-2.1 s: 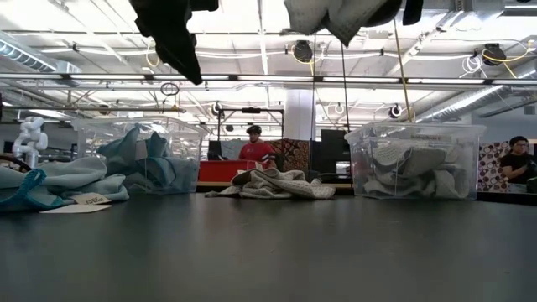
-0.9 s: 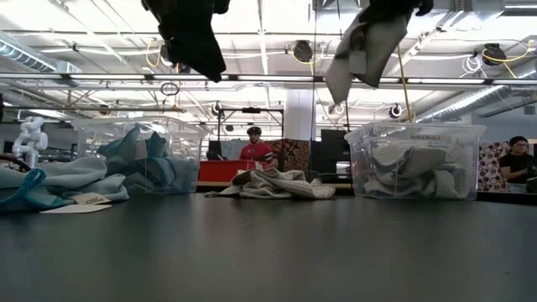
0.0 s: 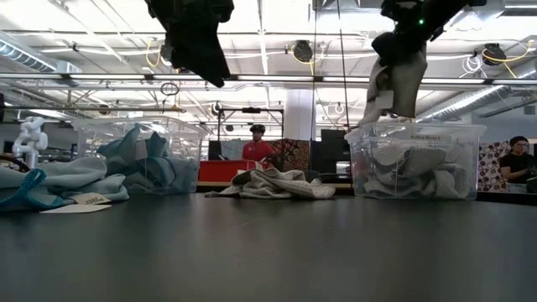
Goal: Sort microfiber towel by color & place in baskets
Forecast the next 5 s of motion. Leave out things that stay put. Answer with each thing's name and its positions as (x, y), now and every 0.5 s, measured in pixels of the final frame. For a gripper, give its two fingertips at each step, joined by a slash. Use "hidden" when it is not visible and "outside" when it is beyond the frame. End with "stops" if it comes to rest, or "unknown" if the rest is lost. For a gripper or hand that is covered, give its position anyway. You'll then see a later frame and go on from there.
gray towel with white tag: (396, 91) (407, 113) (409, 132) (407, 139) (406, 139) (408, 131) (406, 124) (398, 137) (395, 154) stops
robot's right gripper: (381, 72)/(381, 72) (392, 97)/(392, 97) (389, 126)/(389, 126) (387, 135)/(387, 135) (383, 136)/(387, 137) (381, 115)/(395, 119) (394, 107)/(402, 111) (382, 128)/(382, 128) (383, 164)/(384, 165) (381, 121)/(390, 127) (389, 103)/(394, 106)

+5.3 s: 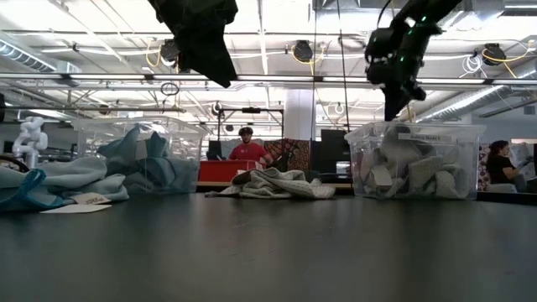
gray towel with white tag: (396, 154) (395, 160) (394, 158) (395, 160) stops
robot's left gripper: (229, 86)/(235, 78) (229, 86)/(235, 78) (228, 87)/(234, 79) (228, 89)/(234, 82) (229, 88)/(235, 82) (229, 89)/(234, 82) (228, 90)/(234, 84) (228, 90)/(234, 84) (229, 90)/(234, 84) (229, 91)/(235, 85) (239, 88)/(246, 83)
robot's right gripper: (385, 129)/(385, 129) (395, 165)/(395, 165) (394, 177)/(394, 177) (395, 136)/(395, 136) (400, 164)/(407, 166) (395, 201)/(401, 202) (391, 196)/(398, 197) (394, 156)/(401, 158) (391, 108)/(396, 112) (391, 51)/(392, 59) (393, 27)/(393, 37)

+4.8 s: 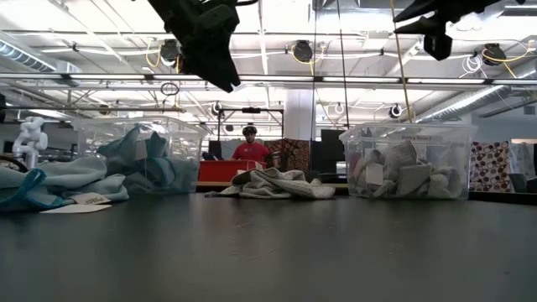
gray towel with hanging loop: (279, 185) (279, 185) (279, 185) (279, 180) (283, 151) (287, 122) hidden hidden hidden hidden (275, 18)
robot's left gripper: (232, 91)/(238, 84) (251, 111)/(258, 106) (266, 150)/(275, 148) (260, 192)/(274, 193) (265, 189)/(266, 189) (276, 110)/(277, 109) (268, 17)/(269, 15) outside outside outside outside
robot's right gripper: (392, 34)/(393, 43) (398, 16)/(394, 39) (409, 17)/(403, 53) (414, 13)/(406, 52) (418, 10)/(409, 46) (422, 6)/(412, 42) outside/(393, 9) outside outside outside outside

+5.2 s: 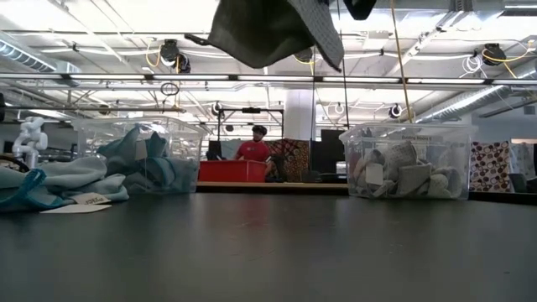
gray towel with hanging loop: (275, 18) (275, 8) (272, 6) (268, 11) (268, 16) (278, 23) (296, 21) (323, 16) (348, 19) (366, 26) (383, 34)
robot's left gripper: outside outside outside outside outside outside (295, 2)/outside (273, 25)/outside (259, 44)/(258, 16) (245, 67)/(246, 46) (241, 75)/(243, 55)
robot's right gripper: outside outside outside/(287, 4) outside outside outside outside outside outside outside (388, 13)/(389, 17)

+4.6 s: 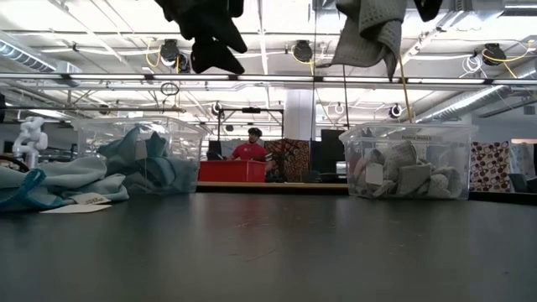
gray towel with hanging loop: (370, 27) (386, 36) (398, 44) (410, 58) (410, 77) (409, 96) (416, 116) (422, 133) (424, 144) (426, 152) (428, 155)
robot's right gripper: outside/(379, 3) (390, 16)/(391, 19) (400, 32)/(402, 33) (407, 47)/(410, 48) (404, 67)/(407, 67) (398, 88)/(400, 87) (405, 108)/(408, 108) (404, 126)/(406, 126) (406, 142)/(408, 141) (408, 161)/(411, 160) (404, 172)/(408, 172)

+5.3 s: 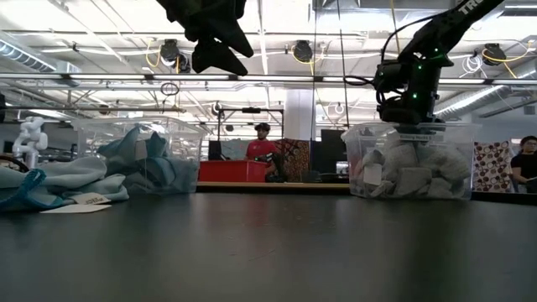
gray towel with hanging loop: (429, 156) (426, 149) (424, 145) (422, 146) (421, 148) (424, 155) stops
robot's right gripper: (403, 170)/(407, 170) (401, 148)/(405, 149) (400, 137)/(408, 140) (398, 128)/(409, 136) (405, 124)/(408, 127) (399, 155)/(399, 155) (398, 177)/(398, 177) (394, 144)/(399, 146) (391, 89)/(397, 102) (413, 24)/(406, 50) outside

